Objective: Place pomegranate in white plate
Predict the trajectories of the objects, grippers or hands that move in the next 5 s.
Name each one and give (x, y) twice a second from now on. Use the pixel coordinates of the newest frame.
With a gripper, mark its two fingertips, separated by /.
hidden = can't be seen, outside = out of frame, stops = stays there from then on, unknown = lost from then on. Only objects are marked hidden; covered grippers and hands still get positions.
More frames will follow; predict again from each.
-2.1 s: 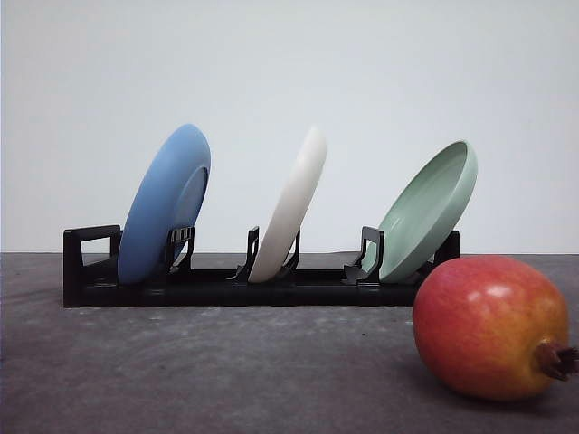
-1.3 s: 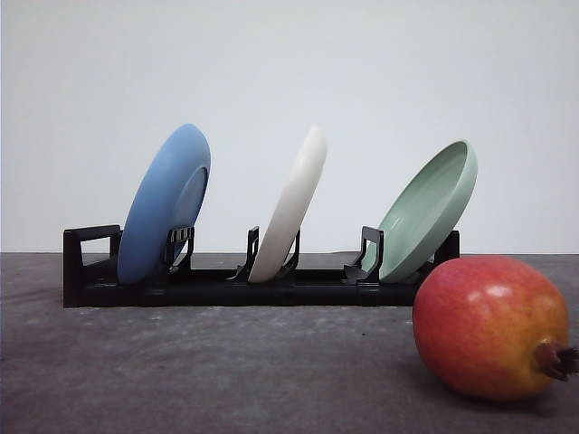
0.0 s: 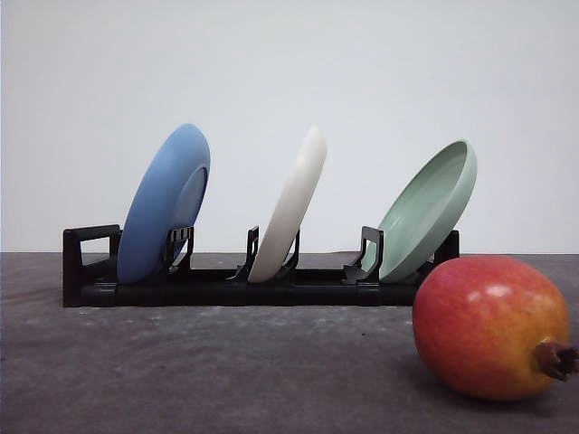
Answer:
white plate: (289, 204) (289, 204) (289, 204) (289, 204) (289, 204) (289, 204) (287, 201) (278, 133) (256, 61) (163, 104) (180, 209)
robot's left gripper: outside outside (75, 34)/(99, 12) (227, 75)/(257, 69) (301, 146)/(331, 146) (313, 176)/(326, 177) (319, 180)/(320, 180) (317, 79)/(318, 79) outside (167, 56)/(168, 55) (194, 253)/(194, 254)

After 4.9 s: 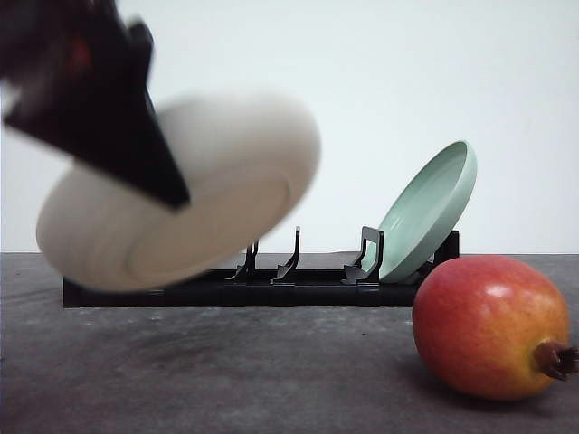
white plate: (178, 192) (186, 300) (180, 334) (177, 347) stops
red pomegranate: (491, 327) (491, 327) (491, 327) (491, 327) (491, 327) (491, 327) (491, 327) (491, 327) (491, 327) (488, 329) (382, 261)
robot's left gripper: (190, 206)/(190, 206) (194, 347)/(193, 352) (169, 347)/(159, 402) (112, 180)/(135, 173) outside/(10, 91) outside outside outside stops
robot's right gripper: outside outside outside outside outside outside (519, 149)/outside (439, 235)/(524, 256) (422, 307)/(516, 323) (435, 332)/(499, 343) (347, 238)/(402, 256)

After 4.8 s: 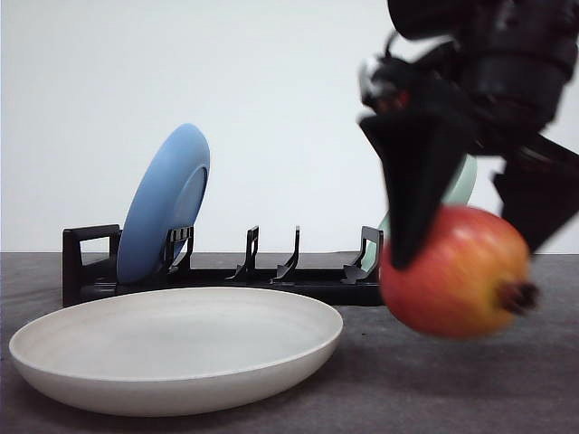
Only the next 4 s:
red pomegranate: (455, 271) (299, 249) (213, 285) (194, 295) (186, 299) (187, 299) (188, 300) (191, 301) (194, 302)
robot's right gripper: (416, 288)/(477, 302) (259, 246)/(315, 261) (163, 286)/(223, 295) (139, 290)/(224, 301) (147, 239)/(228, 255) (323, 195)/(380, 222) (504, 132)/(562, 157) (541, 145)/(543, 145) (541, 145)/(543, 145)

